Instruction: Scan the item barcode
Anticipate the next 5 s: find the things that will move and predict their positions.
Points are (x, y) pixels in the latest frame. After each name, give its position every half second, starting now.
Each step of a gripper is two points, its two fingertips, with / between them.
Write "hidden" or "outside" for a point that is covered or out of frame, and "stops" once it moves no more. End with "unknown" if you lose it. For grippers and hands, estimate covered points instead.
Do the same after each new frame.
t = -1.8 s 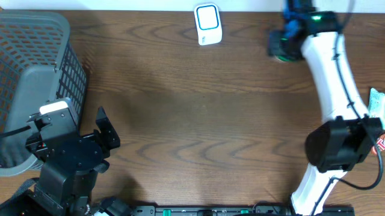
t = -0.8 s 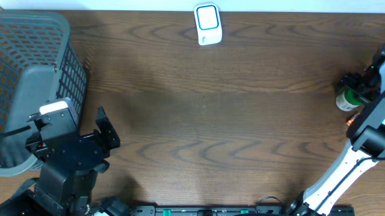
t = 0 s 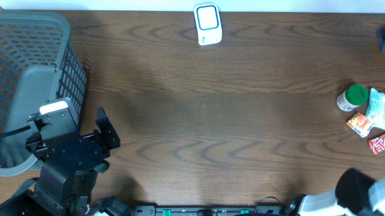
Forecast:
robot's right gripper: (383, 32)/outside outside outside outside (355, 72)/outside (312, 102)/(367, 92) (292, 118)/(336, 111) (288, 117)/(327, 113) (282, 119)/(317, 117) (279, 123)/(313, 121) (280, 123)/(313, 121)

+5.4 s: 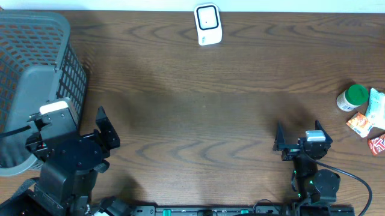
robot's left gripper: (56, 121)/(102, 109) (61, 119)/(105, 108) (82, 124)/(118, 115) (90, 134)/(122, 126) (97, 133)/(128, 128) (92, 127)/(124, 121) (87, 127)/(120, 121) (91, 126)/(123, 121) stops

